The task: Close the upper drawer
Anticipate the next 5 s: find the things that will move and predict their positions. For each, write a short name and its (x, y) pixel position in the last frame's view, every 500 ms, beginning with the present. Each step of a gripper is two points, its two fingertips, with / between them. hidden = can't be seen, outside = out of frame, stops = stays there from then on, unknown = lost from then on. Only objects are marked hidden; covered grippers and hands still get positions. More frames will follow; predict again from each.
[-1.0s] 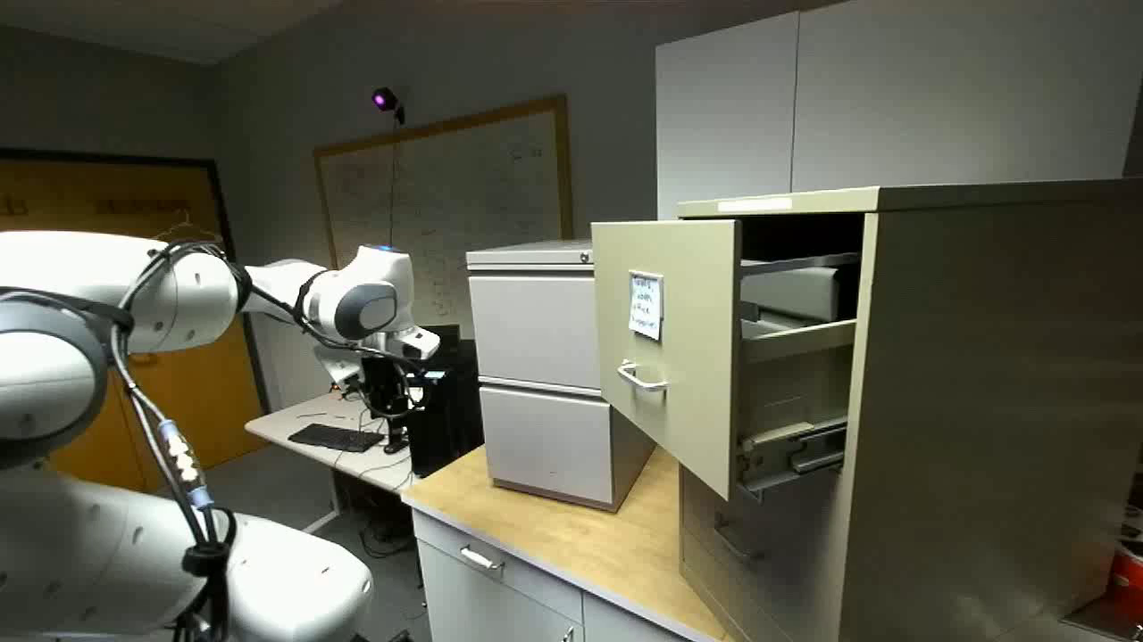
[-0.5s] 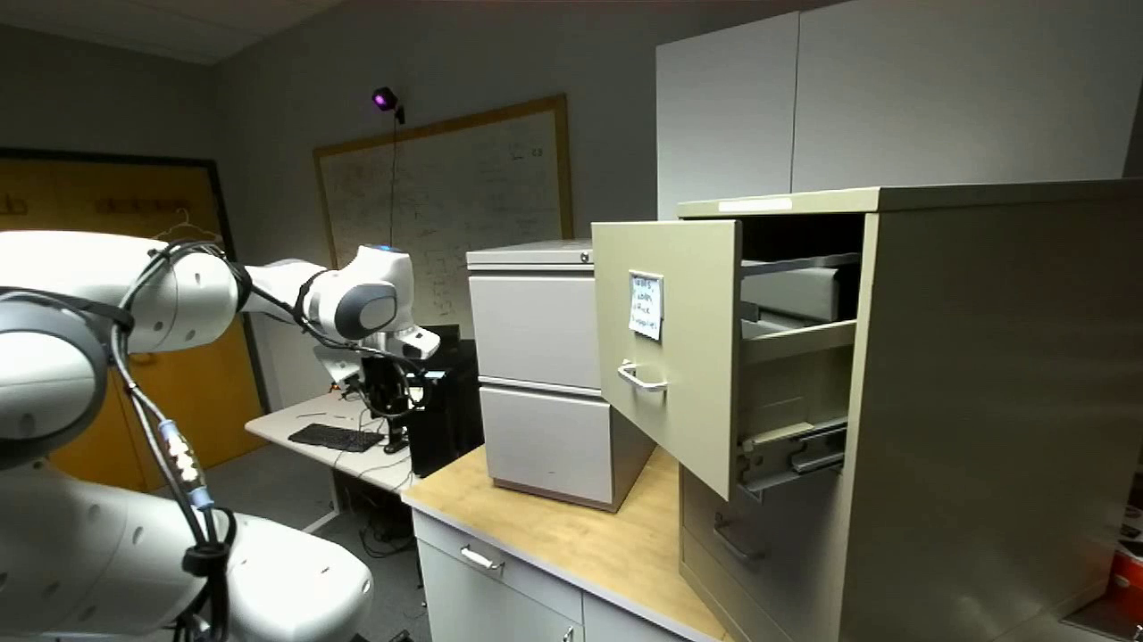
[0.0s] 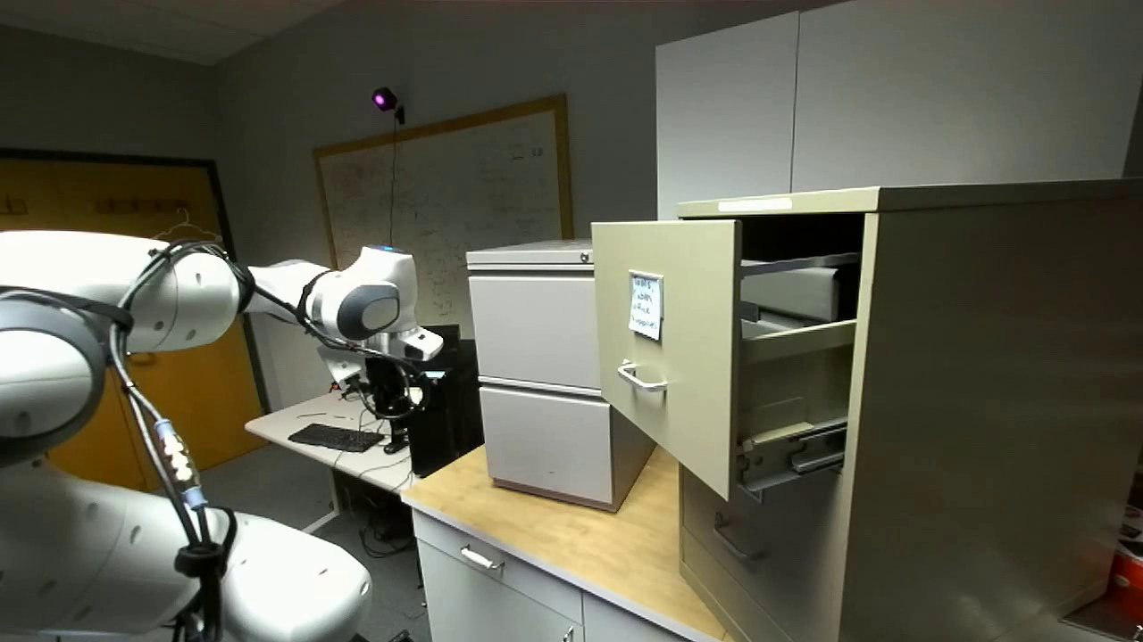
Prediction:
beige file cabinet drawer with paper label: (718, 346) (718, 346) (718, 346) (718, 346) (718, 346) (721, 345) (725, 344) (738, 340) (752, 336) (760, 333) (761, 333)
gripper: (399, 439)/(383, 416) (414, 436)/(412, 412) (455, 418)/(457, 407) (519, 395)/(519, 395) (573, 379)/(573, 379) (602, 358)/(602, 358) (612, 355)/(612, 355) (633, 352)/(633, 352) (656, 348)/(656, 348) stops

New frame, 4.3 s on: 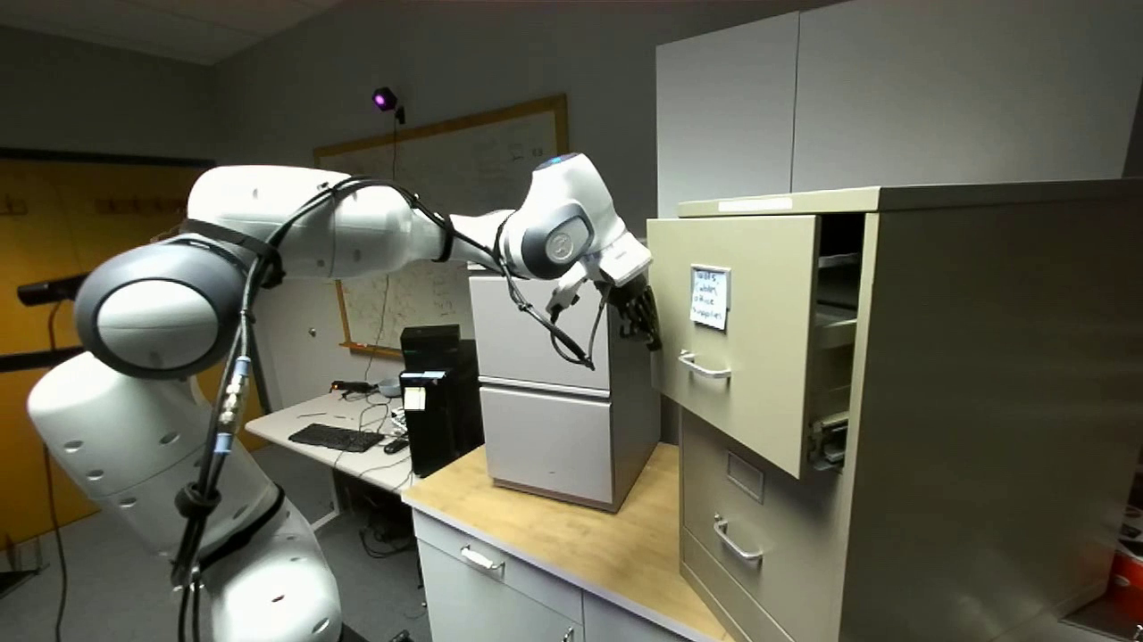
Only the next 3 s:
gripper: (658, 348)/(658, 348) (659, 348)/(659, 347) (660, 348)/(660, 347) (659, 345)/(659, 345) (649, 295)/(649, 295) (684, 280)/(684, 280) (690, 278)/(691, 278)

